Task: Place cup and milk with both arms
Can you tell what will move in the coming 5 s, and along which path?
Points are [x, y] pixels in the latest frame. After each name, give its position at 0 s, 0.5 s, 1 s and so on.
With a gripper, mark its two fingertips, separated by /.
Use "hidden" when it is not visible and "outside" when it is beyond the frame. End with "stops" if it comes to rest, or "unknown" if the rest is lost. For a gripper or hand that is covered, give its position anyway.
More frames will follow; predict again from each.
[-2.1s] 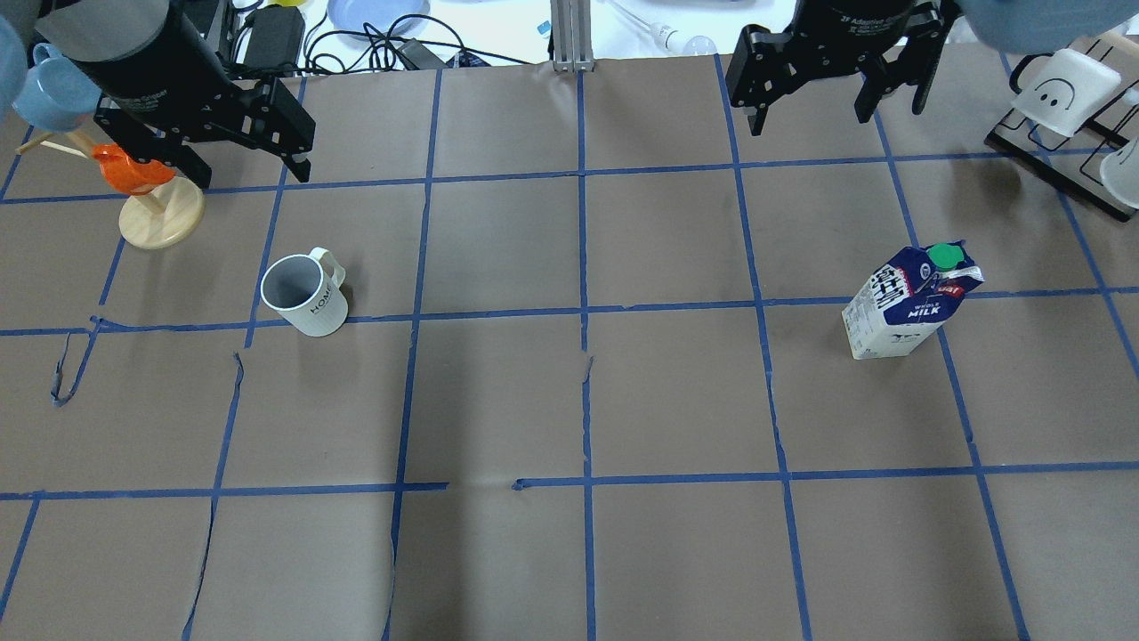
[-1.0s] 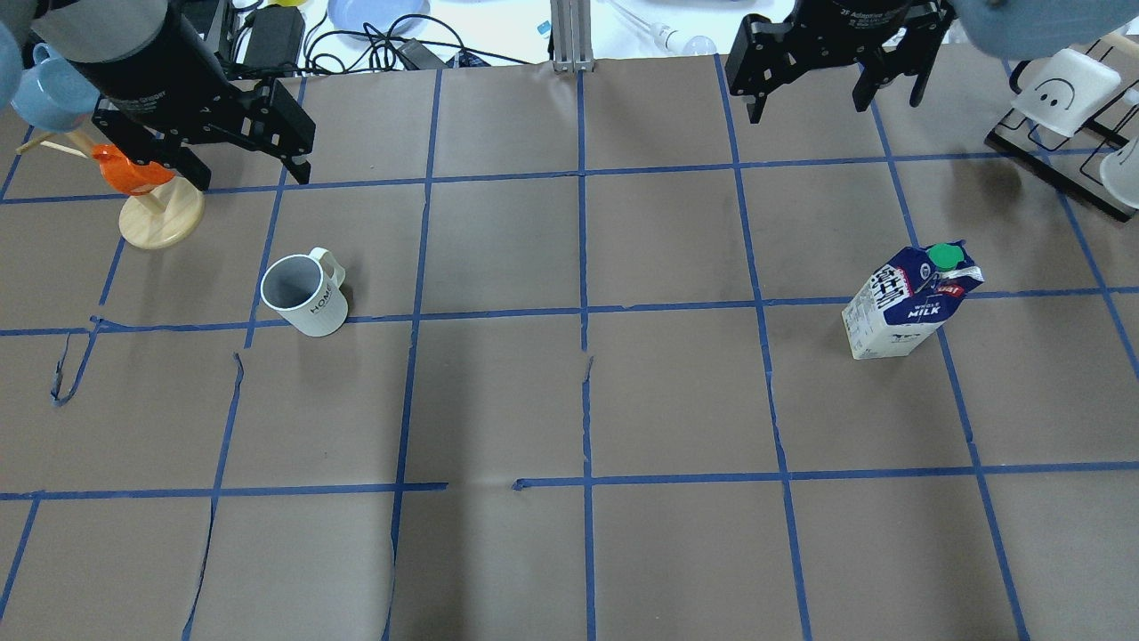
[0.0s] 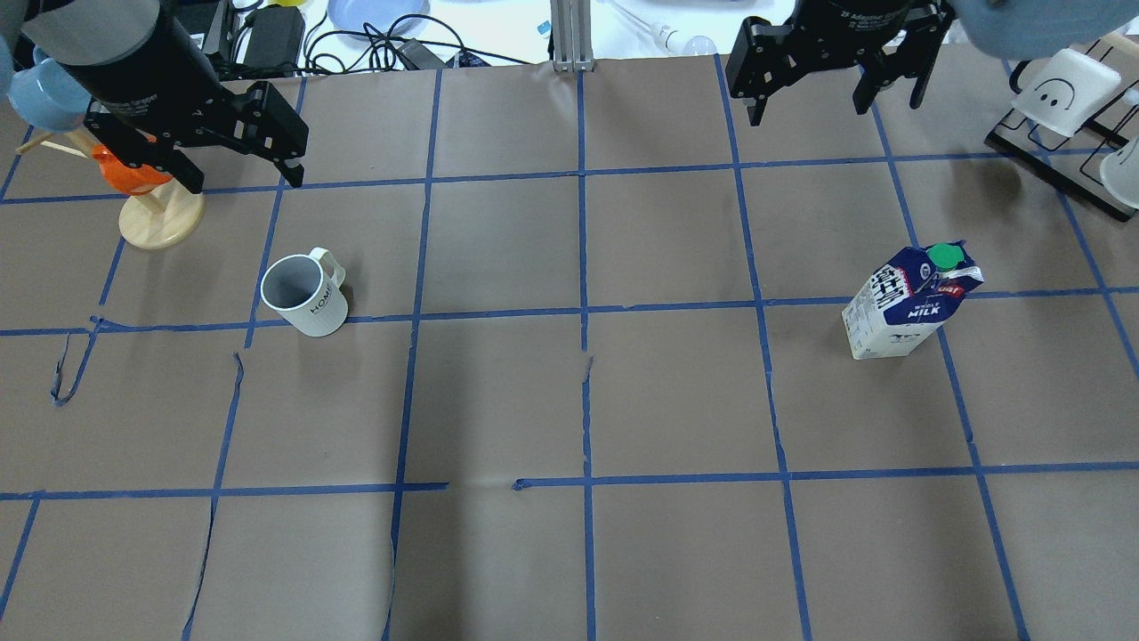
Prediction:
white mug: [306, 294] [306, 294] [306, 294] [307, 294] [311, 297] [361, 258] [426, 236] [522, 262] [575, 313] stops
robot's left gripper: [205, 186]/[297, 179] [246, 218]/[322, 211] [291, 267]/[354, 263] [312, 289]/[357, 286] [334, 289]/[337, 288] [354, 240]/[358, 239] [453, 222]/[456, 222] [554, 251]/[557, 250] [598, 299]/[602, 298] [585, 302]/[605, 296] [463, 253]/[528, 233]
robot's right gripper: [757, 116]/[854, 107] [754, 126]/[850, 117] [754, 127]/[849, 118] [754, 129]/[850, 120] [753, 129]/[849, 120] [753, 129]/[849, 120] [753, 129]/[849, 119] [753, 129]/[848, 119] [753, 129]/[849, 120] [755, 129]/[850, 120] [815, 142]/[908, 135]

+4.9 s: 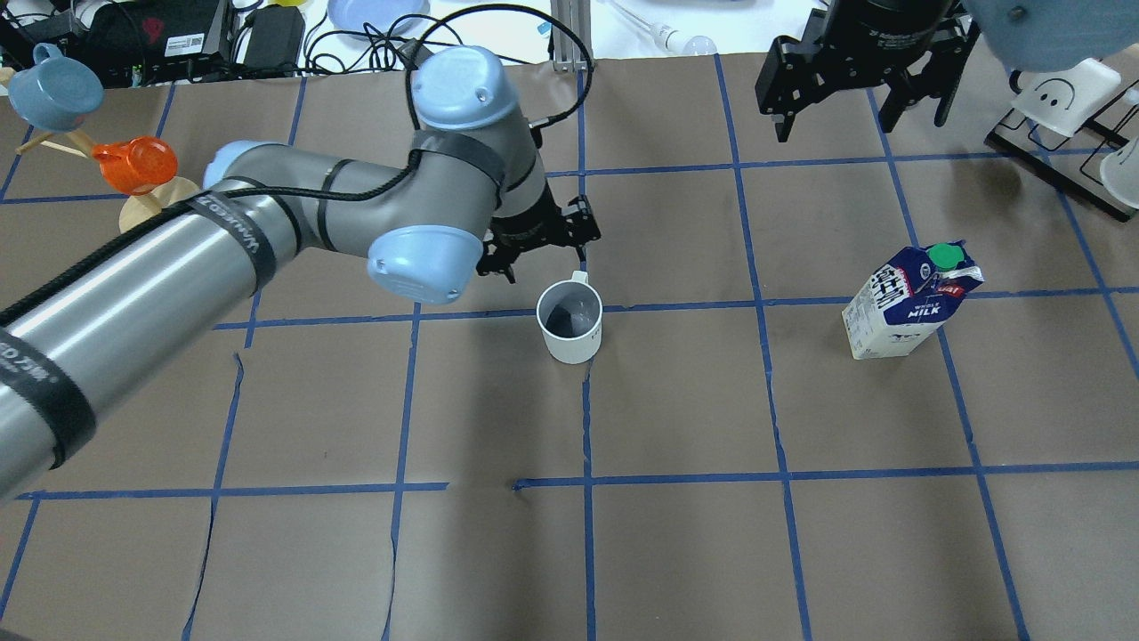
blue and white milk carton: [908, 303] [908, 303] [908, 303] [907, 303] [906, 303] [893, 291] [861, 263] [780, 265] [679, 281] [647, 295] [650, 306]
robot's left gripper: [512, 271]/[569, 252] [354, 210]/[427, 193] [267, 157]/[358, 142] [242, 156]/[335, 148] [242, 156]/[335, 150] stops
robot's right gripper: [788, 134]/[883, 126] [885, 177]/[974, 169] [909, 237]/[990, 232] [894, 276]/[969, 271] [898, 281]/[955, 277] [911, 276]/[943, 274] [886, 244]/[917, 242] [748, 212]/[779, 210] [648, 248]/[679, 249] [631, 273]/[662, 274] [628, 280]/[670, 281]

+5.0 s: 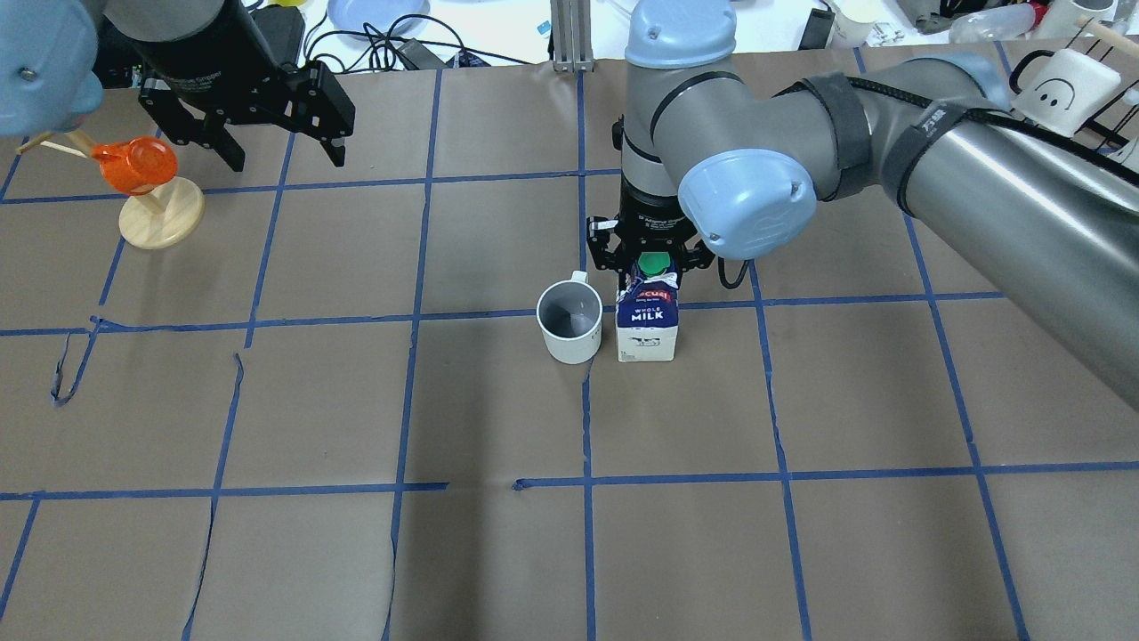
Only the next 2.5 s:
robot's right gripper: [628, 280]/[670, 281] [629, 248]/[695, 250] [653, 177]/[741, 179] [671, 158]/[769, 157] [759, 124]/[856, 121] [772, 123]/[870, 118]

